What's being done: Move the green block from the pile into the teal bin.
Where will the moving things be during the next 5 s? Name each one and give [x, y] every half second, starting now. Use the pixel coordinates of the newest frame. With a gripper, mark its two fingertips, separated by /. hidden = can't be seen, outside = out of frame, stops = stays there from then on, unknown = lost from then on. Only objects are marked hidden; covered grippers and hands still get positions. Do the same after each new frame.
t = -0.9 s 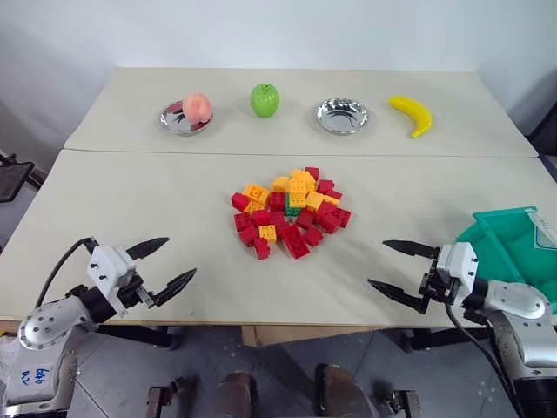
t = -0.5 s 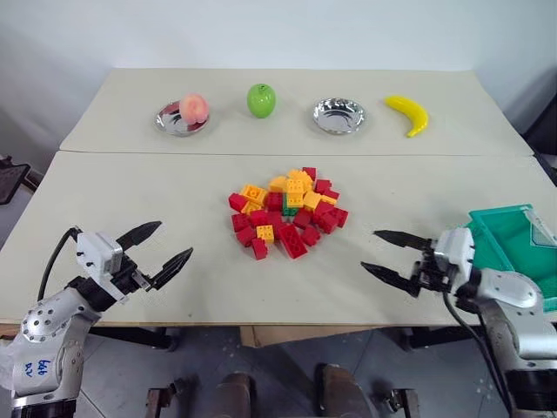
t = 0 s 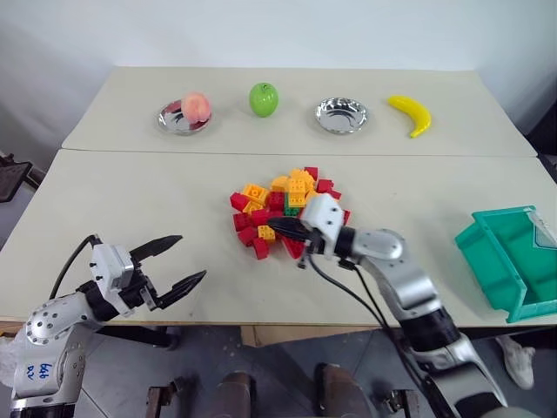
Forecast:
green block: [292, 205] [285, 203] [285, 203] [288, 203] [283, 203] [281, 203] [280, 202] [388, 157] hidden hidden hidden
yellow stepped block: [297, 192] [305, 166] [313, 162] [319, 162] [313, 161] [312, 160] [309, 160] [320, 162] stops
left gripper: [183, 236]/[206, 270] [196, 236]/[218, 272] [197, 233]/[220, 269] [195, 237]/[215, 275] [200, 234]/[218, 273] [203, 236]/[221, 275] [204, 235]/[222, 274] [227, 219]/[246, 258] [269, 217]/[283, 260] [275, 216]/[288, 258] [227, 200]/[253, 233]
right gripper: [267, 220]/[268, 224] [306, 175]/[306, 179] [295, 205]/[295, 208] [355, 223]/[350, 234] [334, 190]/[328, 224] [294, 185]/[284, 216] [280, 189]/[272, 211] [393, 147]/[374, 165] [516, 197]/[509, 204] [533, 212]/[518, 221] [453, 183]/[424, 212]

